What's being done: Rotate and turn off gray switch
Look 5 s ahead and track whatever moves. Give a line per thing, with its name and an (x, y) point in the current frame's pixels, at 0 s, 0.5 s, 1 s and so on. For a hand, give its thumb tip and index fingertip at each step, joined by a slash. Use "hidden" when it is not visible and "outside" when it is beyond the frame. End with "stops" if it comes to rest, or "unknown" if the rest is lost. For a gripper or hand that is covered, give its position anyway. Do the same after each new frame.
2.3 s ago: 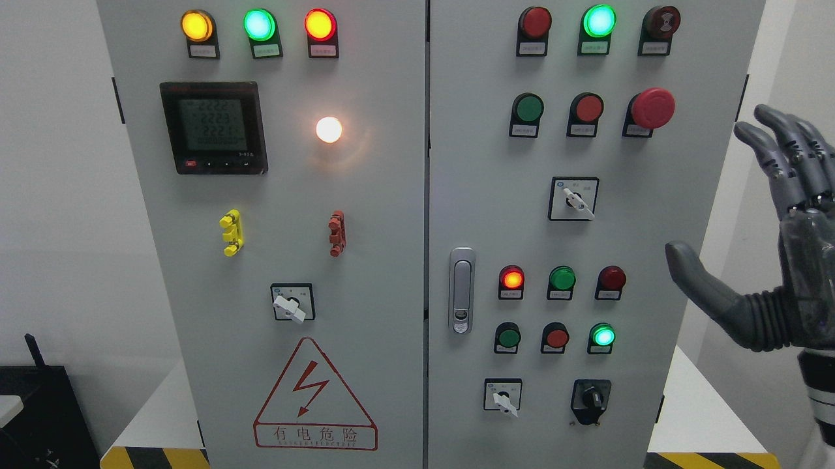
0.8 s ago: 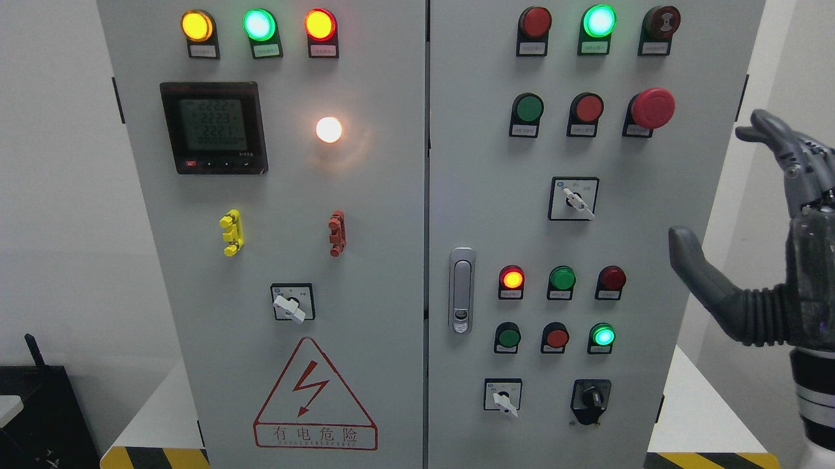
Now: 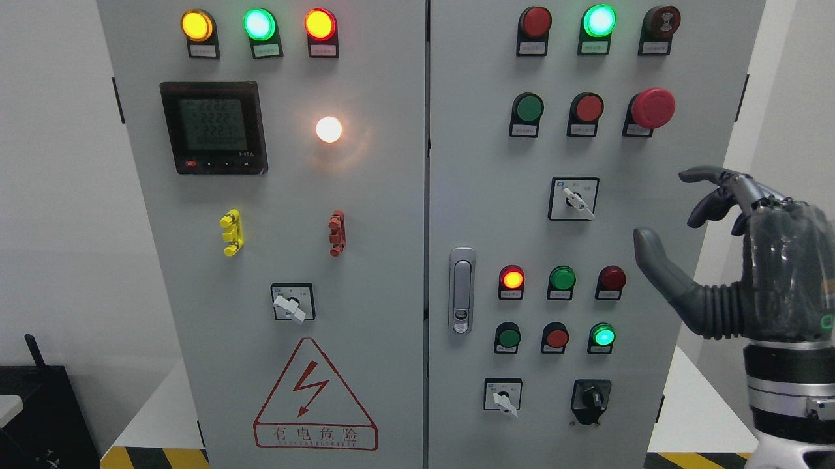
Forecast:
gray five-fingered robot hand: (642, 233)/(682, 176) (609, 231)/(649, 191) (576, 233)/(616, 195) (564, 227)/(606, 198) (555, 220)/(598, 200) (555, 216)/(598, 200) (556, 214)/(598, 201) (557, 211)/(599, 202) (556, 209)/(597, 204) stops

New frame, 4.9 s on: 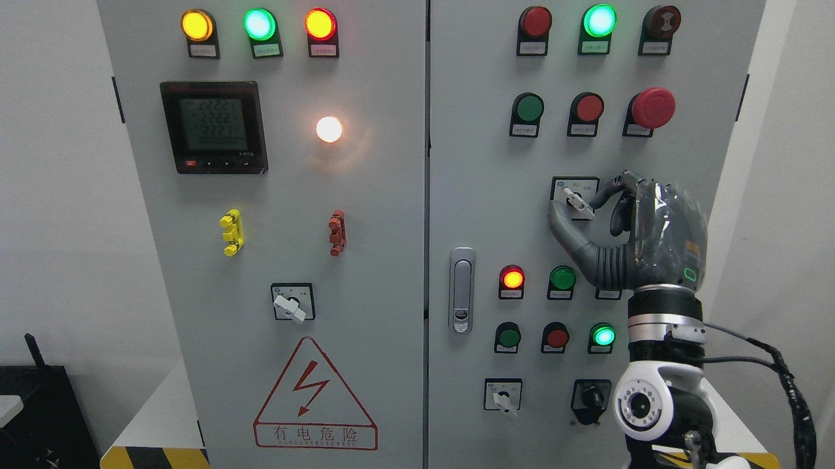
gray five-fingered robot hand: (555, 205)/(592, 205) (553, 206)/(592, 205) (557, 203)/(592, 205) (558, 202)/(592, 206) (560, 200)/(592, 206) (561, 199)/(592, 206) (562, 197)/(592, 207) (563, 195)/(592, 208) stops

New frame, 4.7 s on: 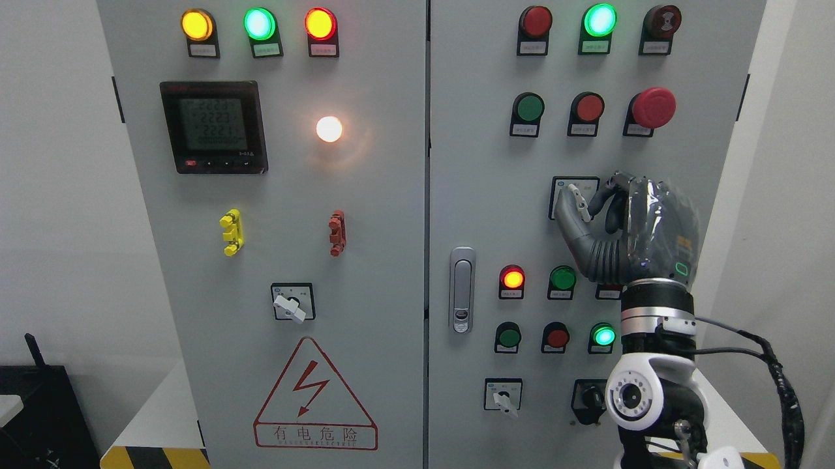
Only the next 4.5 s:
gray five-fingered robot hand: (565, 191)/(591, 210) (566, 190)/(589, 213) (568, 190)/(587, 214) (567, 190)/(587, 215) (567, 190)/(589, 213) (566, 195)/(590, 212) (568, 221)/(591, 215) (569, 247)/(592, 219) (590, 291)/(622, 218) (601, 302)/(639, 213)

